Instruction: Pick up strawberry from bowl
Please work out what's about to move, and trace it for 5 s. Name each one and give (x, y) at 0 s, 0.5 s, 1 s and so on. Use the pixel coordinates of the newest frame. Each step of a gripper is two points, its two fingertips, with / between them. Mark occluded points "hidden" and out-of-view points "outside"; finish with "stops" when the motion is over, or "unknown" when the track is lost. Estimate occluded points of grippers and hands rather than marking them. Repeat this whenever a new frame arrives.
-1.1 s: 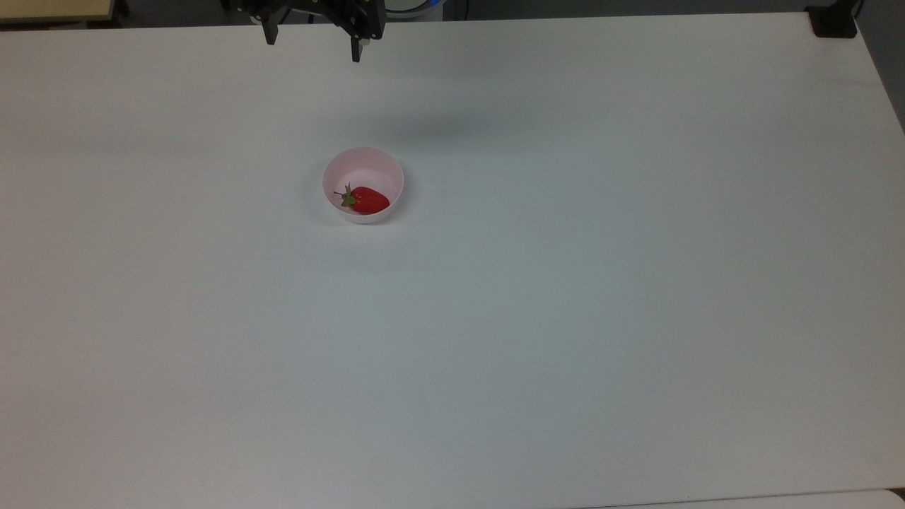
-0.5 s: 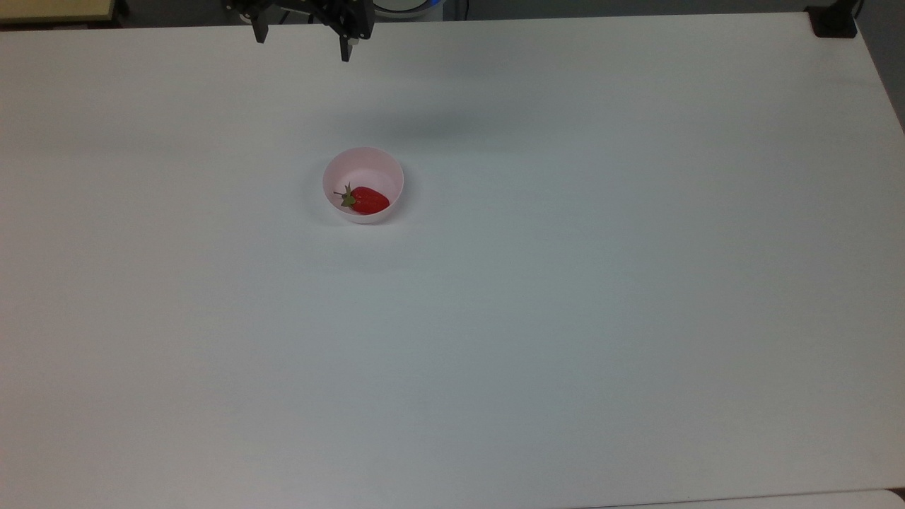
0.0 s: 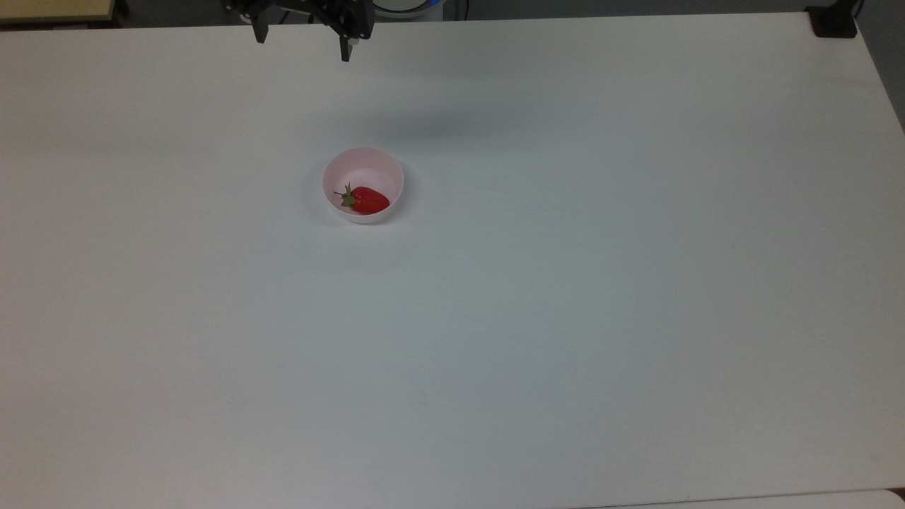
red strawberry: (363, 199) (363, 199) (363, 199) (363, 199) (363, 199) (363, 199) (363, 199) (363, 199) (358, 198) (350, 196) (343, 183)
gripper: (269, 42)/(344, 58) (269, 43)/(344, 59) (277, 68)/(348, 86) (301, 113)/(359, 132) (321, 142)/(360, 168) (336, 164)/(363, 198) (343, 174)/(363, 206) (355, 180)/(375, 210) (361, 189)/(380, 217) (361, 196)/(374, 214) (354, 174)/(367, 193)

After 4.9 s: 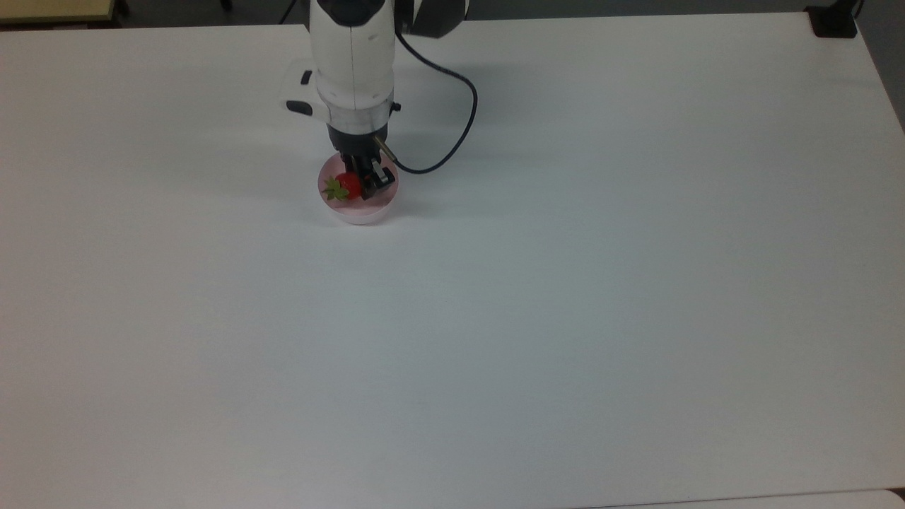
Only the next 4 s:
red strawberry: (345, 187) (338, 174) (290, 207) (241, 229) (232, 239) (221, 245) (213, 247) stops
gripper: (356, 182)/(370, 201) (346, 168)/(364, 185) (300, 198)/(321, 214) (249, 219)/(269, 234) (234, 218)/(258, 237) (225, 216)/(258, 240) (242, 177)/(298, 209) (306, 92)/(379, 109) (339, 27)/(417, 37)

